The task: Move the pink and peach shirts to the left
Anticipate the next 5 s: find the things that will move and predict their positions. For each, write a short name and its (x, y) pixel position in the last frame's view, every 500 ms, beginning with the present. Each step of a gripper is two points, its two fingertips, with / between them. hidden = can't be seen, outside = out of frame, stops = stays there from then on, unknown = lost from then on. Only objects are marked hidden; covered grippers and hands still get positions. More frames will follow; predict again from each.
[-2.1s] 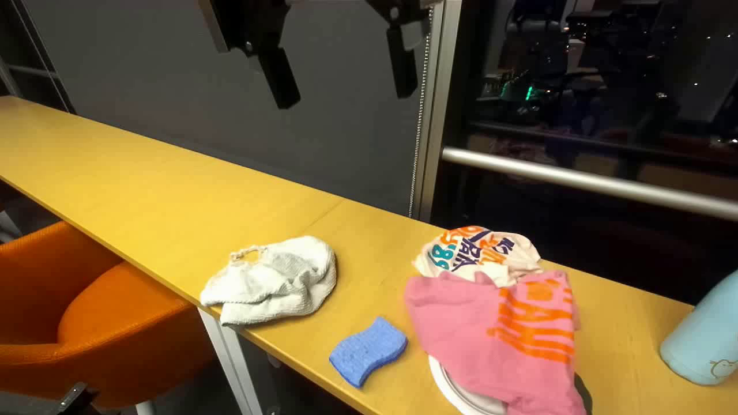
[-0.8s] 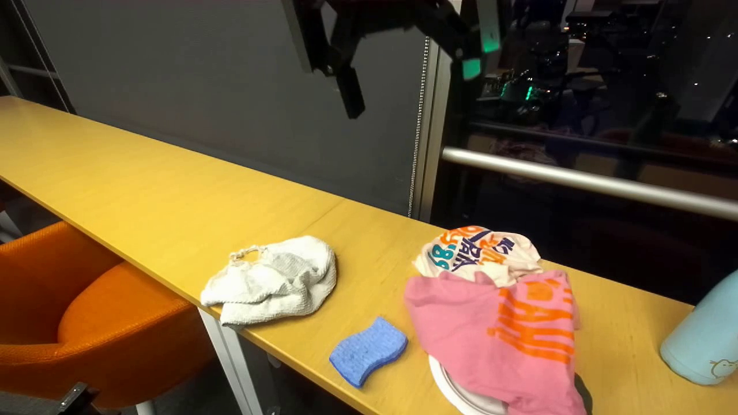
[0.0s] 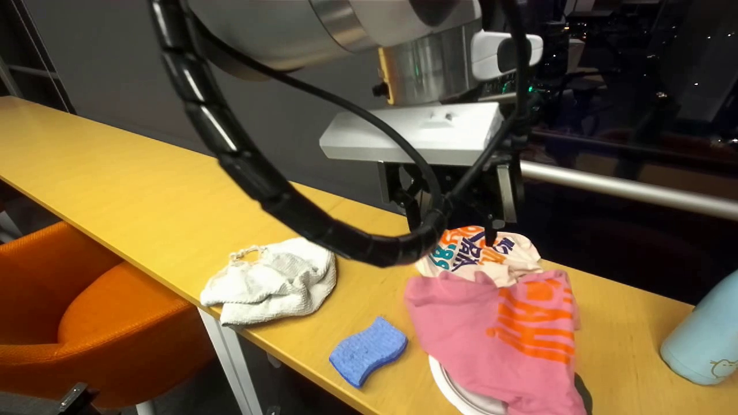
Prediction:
pink shirt with orange lettering: (499, 337) (499, 337) (499, 337) (499, 337) (499, 337) (493, 316) (460, 234) (343, 185) (236, 181) (241, 201) (250, 206)
gripper: (490, 241)/(420, 229) (498, 297)/(437, 278) (490, 310)/(437, 291) (484, 334)/(449, 318) (470, 326)/(465, 323) (464, 276)/(462, 276) (436, 162)/(435, 162) (323, 68)/(322, 68) (209, 103)/(208, 103) (237, 153)/(230, 151) (297, 150)/(270, 144)

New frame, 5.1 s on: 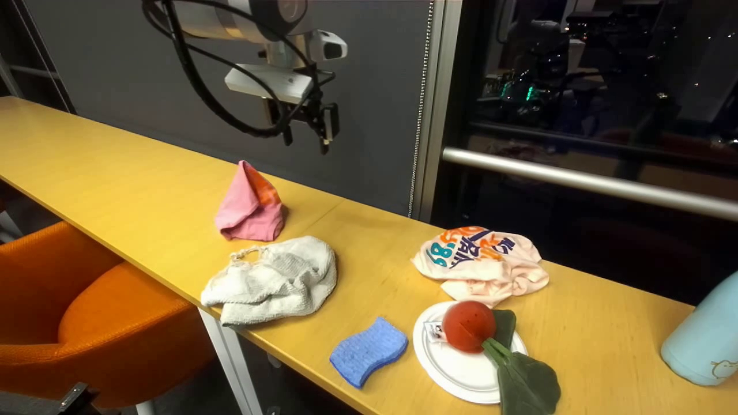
peach shirt with colourful print: (480, 263) (480, 263) (480, 263) (480, 263) (480, 263) (478, 254) (476, 243) (474, 232) (389, 193) (303, 165) (280, 168)
gripper: (323, 153)/(291, 145) (423, 212)/(380, 199) (477, 299)/(428, 279) (505, 299)/(457, 280) (517, 294)/(470, 275) (520, 299)/(490, 286) (511, 283)/(507, 281) (470, 193)/(468, 193) (376, 109)/(374, 109) (274, 80)/(273, 80) (271, 98)/(270, 98)

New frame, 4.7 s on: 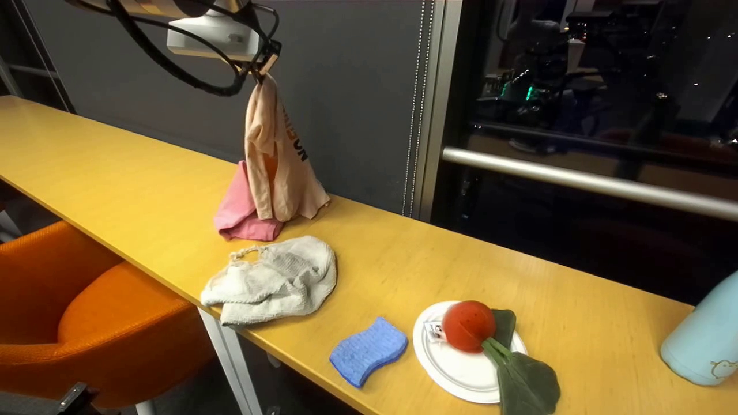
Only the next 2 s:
peach shirt with colourful print: (279, 160) (280, 172) (291, 190) stops
gripper: (263, 81)/(261, 81) (278, 105)/(274, 105) (292, 97)/(267, 96) (321, 77)/(284, 76) (357, 77)/(317, 79)

